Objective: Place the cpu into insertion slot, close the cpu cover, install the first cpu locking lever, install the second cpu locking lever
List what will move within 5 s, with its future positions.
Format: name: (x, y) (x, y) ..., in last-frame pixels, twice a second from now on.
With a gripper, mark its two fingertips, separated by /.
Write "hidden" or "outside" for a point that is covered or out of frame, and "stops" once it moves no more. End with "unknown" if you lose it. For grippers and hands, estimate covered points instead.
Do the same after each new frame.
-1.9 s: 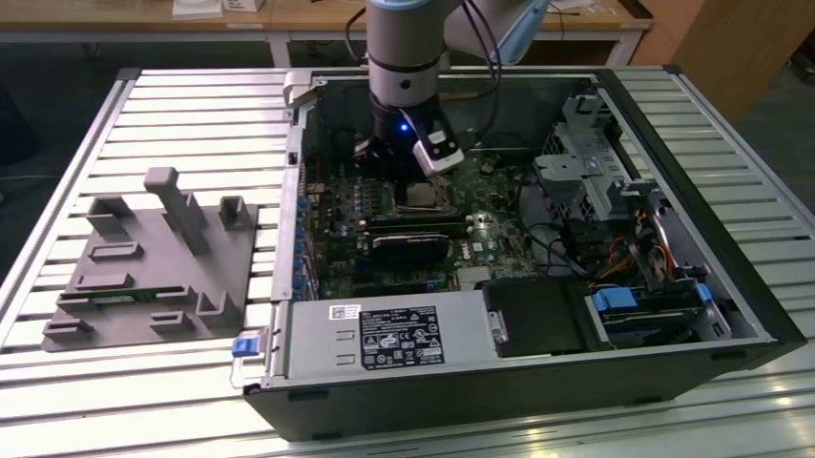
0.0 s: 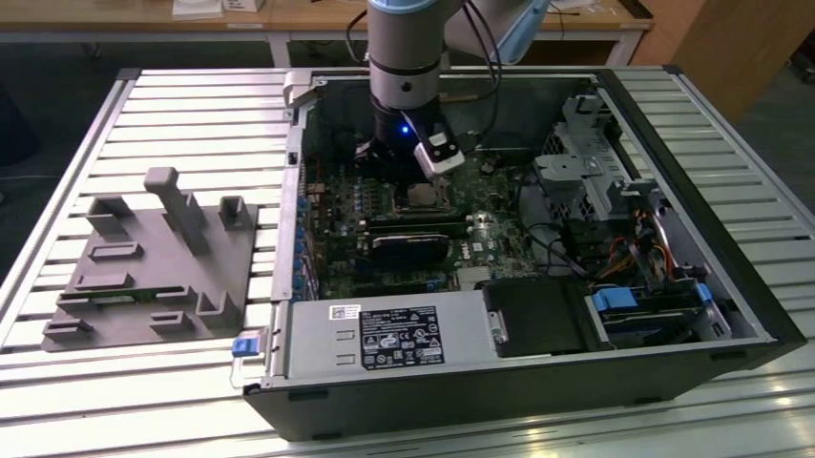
gripper: (403, 205)/(402, 205) (405, 204)/(405, 204) (406, 204)/(405, 204) (406, 202)/(405, 202) (406, 198)/(406, 198) (406, 194)/(406, 194) (408, 194)/(407, 194) (419, 193)/(419, 193) (425, 193)/(425, 193) (426, 190)/(425, 190) (426, 185)/(426, 185)

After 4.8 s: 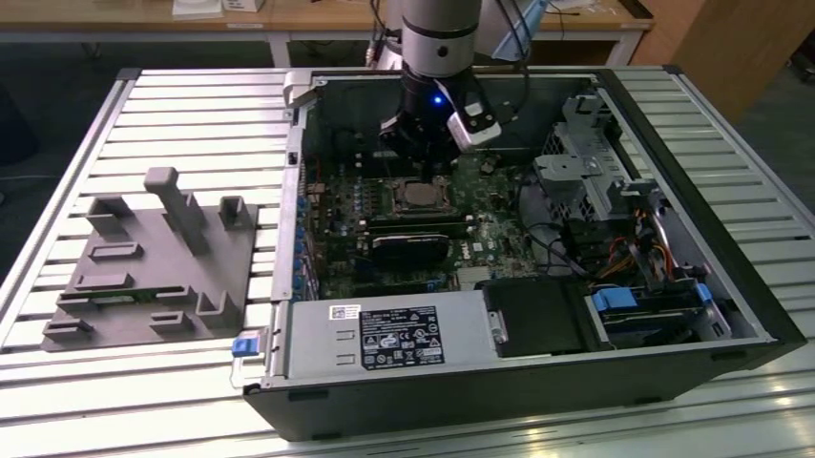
gripper: (426, 186)/(426, 186) (426, 184)/(426, 184) (426, 183)/(426, 183) (426, 183)/(426, 183) (426, 183)/(426, 183) (427, 179)/(427, 179) (427, 177)/(427, 177) (427, 176)/(427, 176) (423, 177)/(422, 177) (413, 177)/(413, 177) (404, 177)/(404, 177)

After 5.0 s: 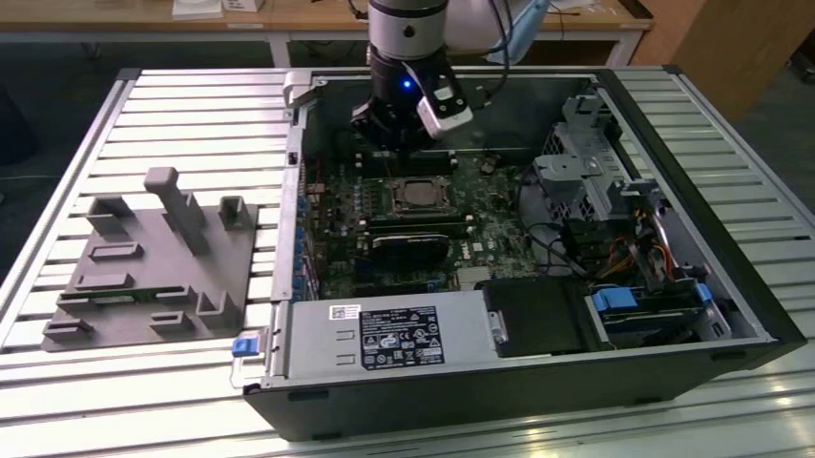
gripper: (404, 177)/(404, 177) (394, 178)/(394, 178) (385, 178)/(385, 178) (378, 176)/(378, 176) (374, 172)/(373, 172) (372, 163)/(371, 163) (371, 157)/(370, 157) (371, 157)/(370, 157) (373, 157)/(372, 157) (379, 157)/(378, 157) (387, 156)/(387, 156)

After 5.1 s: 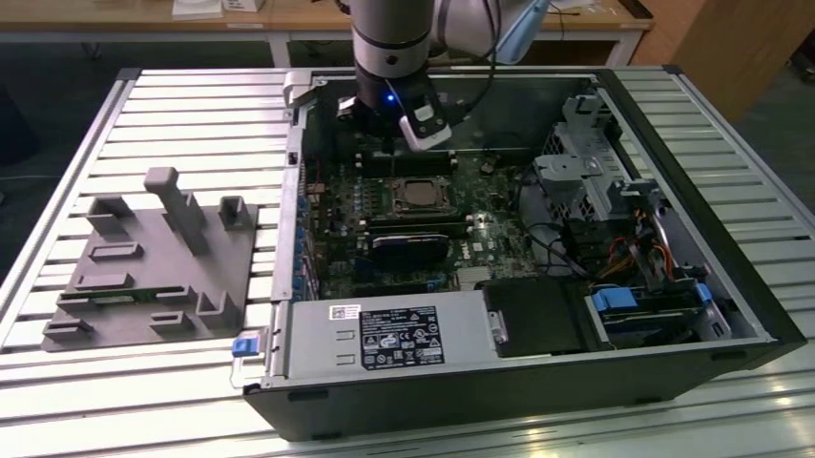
metal CPU locking lever: (392, 163) (407, 167) stops
gripper: (390, 156)/(389, 156) (400, 156)/(400, 156) (410, 155)/(409, 155) (411, 155)/(411, 155) (412, 156)/(412, 156) (416, 158)/(416, 158) (417, 161)/(417, 161) (419, 164)/(418, 164) (421, 167)/(421, 167) stops

